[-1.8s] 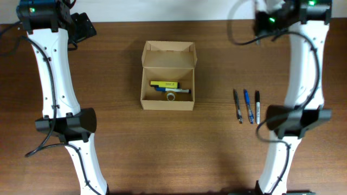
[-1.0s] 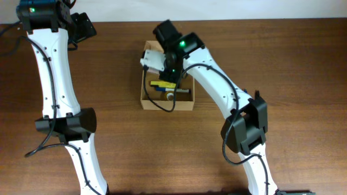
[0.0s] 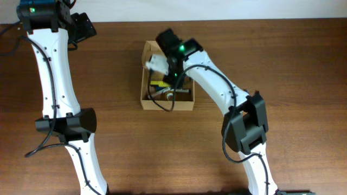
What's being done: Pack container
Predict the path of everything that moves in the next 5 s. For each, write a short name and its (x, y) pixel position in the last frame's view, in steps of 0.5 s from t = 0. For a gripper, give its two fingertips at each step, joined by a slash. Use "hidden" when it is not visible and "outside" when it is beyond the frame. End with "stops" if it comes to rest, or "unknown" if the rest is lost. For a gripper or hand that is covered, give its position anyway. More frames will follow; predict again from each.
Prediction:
black pen: hidden (237, 106) (237, 106) (237, 106) (237, 106) (239, 106) (239, 96) (241, 48) hidden hidden (178, 99)
robot's right gripper: (170, 81)/(173, 72) (203, 25)/(213, 17) (243, 78)/(256, 77) (235, 104)/(246, 104) (234, 109)/(243, 109) (239, 110)/(240, 110) (239, 96)/(239, 96) (205, 41)/(205, 41) (172, 75)/(172, 75) (172, 93)/(173, 86) (173, 87)/(176, 81)

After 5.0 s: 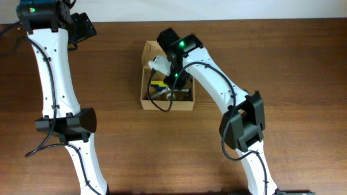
blue pen: (248, 106) (248, 106) (248, 106) (248, 106) (248, 107) (246, 82) (211, 78) (168, 81) (171, 88) (172, 96) (172, 96)
robot's right gripper: (173, 87)/(176, 81) (242, 36)/(253, 32) (246, 97)/(255, 97) (243, 104)/(252, 103) (248, 108)/(248, 108) (244, 88)/(244, 88) (184, 49)/(184, 48) (165, 81)/(165, 81) (170, 88)/(171, 86) (170, 78)/(173, 71) (265, 29)/(276, 24)

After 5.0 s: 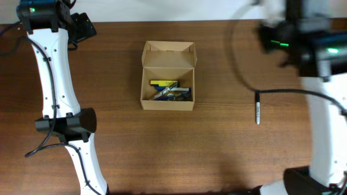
white marker with black cap: (258, 107) (258, 107) (258, 107) (257, 107) (256, 106) (231, 99) (190, 90) (164, 87) (162, 93) (158, 94) (158, 94)
robot's left gripper: (59, 48)/(87, 34) (59, 48)/(87, 34) (59, 48)/(87, 34) (59, 48)/(87, 34) (59, 48)/(87, 34) (59, 48)/(87, 34) (59, 48)/(87, 34) (59, 48)/(87, 34) (59, 48)/(87, 34) (59, 41)/(87, 28) (89, 34)/(89, 34)
robot's right gripper: (265, 29)/(276, 24) (265, 100)/(275, 100) (259, 102)/(268, 103) (254, 107)/(262, 109) (258, 108)/(259, 108) (256, 60)/(257, 60) (172, 69)/(172, 68) (168, 87)/(168, 87) (167, 93)/(167, 83) (166, 73)/(170, 64) (225, 35)/(225, 35)

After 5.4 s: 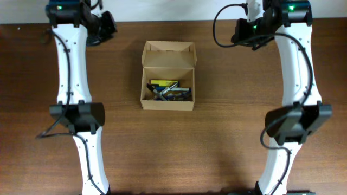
cardboard box with hinged lid: (168, 76) (168, 76) (168, 76) (168, 74) (169, 72) (170, 70) (169, 80) (168, 87) stops
robot's left gripper: (117, 37)/(117, 37) (134, 57)/(134, 57) (143, 62)/(143, 62) (149, 56)/(149, 56) (155, 42)/(155, 42) (151, 28)/(151, 28) (148, 40)/(148, 40) (145, 39)/(145, 39) (139, 43)/(139, 43) (138, 62)/(138, 62) (146, 83)/(146, 83)
robot's right gripper: (230, 41)/(230, 41) (212, 57)/(212, 57) (204, 63)/(204, 63) (193, 63)/(193, 63) (190, 54)/(190, 54) (193, 39)/(193, 39) (182, 56)/(182, 56) (183, 68)/(183, 68) (197, 66)/(197, 66) (195, 66)/(195, 66) (190, 91)/(190, 91)

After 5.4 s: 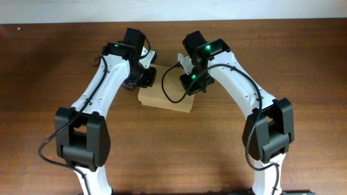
robot's left gripper: (150, 85)/(150, 85) (125, 28)/(127, 28) outside outside stops
robot's right gripper: (188, 92)/(188, 92) (205, 32)/(205, 32) outside outside outside outside (302, 18)/outside (297, 93)/outside (260, 123)/(298, 116) (248, 118)/(281, 113) (247, 118)/(278, 115)

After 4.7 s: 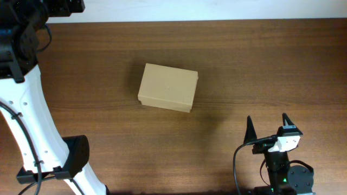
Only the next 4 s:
robot's left gripper: outside outside outside outside (45, 29)/(86, 27) (33, 83)/(79, 80) (62, 109)/(99, 106) (73, 118)/(106, 115) (77, 120)/(109, 118)
robot's right gripper: (249, 116)/(281, 114) (245, 119)/(275, 116) (242, 121)/(271, 119) stops

